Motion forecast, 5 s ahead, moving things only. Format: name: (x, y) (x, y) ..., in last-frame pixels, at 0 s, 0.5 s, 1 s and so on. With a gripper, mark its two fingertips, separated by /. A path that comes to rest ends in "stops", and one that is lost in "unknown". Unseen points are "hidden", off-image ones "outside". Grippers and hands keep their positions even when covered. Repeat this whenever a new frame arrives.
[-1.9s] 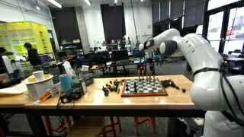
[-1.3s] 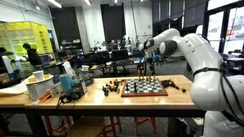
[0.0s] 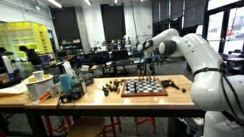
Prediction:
gripper: (154, 74)/(153, 74) (154, 74)/(153, 74) (154, 74)/(153, 74) (154, 74)/(153, 74) (154, 72)/(152, 73) (155, 66)/(153, 68) (159, 64)/(154, 67) (162, 68)/(155, 70) (162, 69)/(155, 71) (162, 68)/(155, 71) (161, 69)/(153, 73)

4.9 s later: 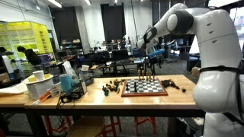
gripper: (161, 69)/(153, 72) (164, 74)/(156, 78) (165, 74)/(157, 78) (169, 74)/(161, 78) (174, 74)/(164, 78) (179, 79)/(168, 82) (179, 81)/(168, 83) (181, 81)/(170, 84) (181, 81)/(170, 84) (183, 81)/(172, 83) (187, 82)/(175, 83)

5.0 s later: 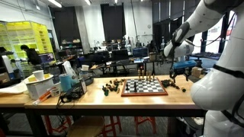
black chess piece: (177, 87) (177, 87) (177, 87) (177, 87) (178, 87) (178, 87) (178, 87) (178, 87) (179, 87) (180, 86) (183, 85)
gripper: (187, 82)/(175, 83) (187, 82)/(176, 83) (187, 85)/(176, 85) (187, 87)/(176, 87) (186, 87)/(178, 86) (188, 88)/(176, 87) (188, 88)/(177, 86) (187, 89)/(176, 88) (187, 90)/(178, 89) (184, 88)/(182, 88) (182, 85)/(181, 85)

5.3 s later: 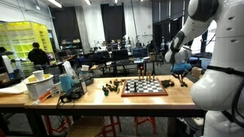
gold chess piece with green felt base: (182, 84) (182, 86) (183, 85) (183, 82) (182, 84) (181, 84) (178, 83) (185, 82) (188, 83) hidden hidden
black chess piece: (185, 85) (189, 84) (192, 83) hidden hidden hidden hidden hidden hidden hidden hidden
gripper: (182, 82)/(181, 82) (184, 84)/(182, 84) (185, 83)/(183, 83) (184, 79)/(182, 79) (184, 80)/(182, 80) (181, 81)/(180, 81) (180, 80)/(178, 80) (186, 79)/(185, 79) (189, 79)/(187, 79) (187, 80)/(186, 80) (186, 79)/(185, 79)

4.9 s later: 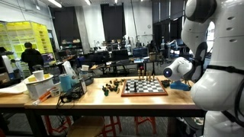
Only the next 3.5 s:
gold chess piece with green felt base: hidden hidden hidden hidden hidden (183, 83) (175, 83) (171, 86)
gripper: (186, 80)/(185, 80) (186, 79)/(185, 79) (184, 80)/(181, 80) (187, 83)/(179, 83) (183, 83)/(172, 82) (186, 84)/(175, 81) (185, 91)/(175, 87) (181, 95)/(170, 90)

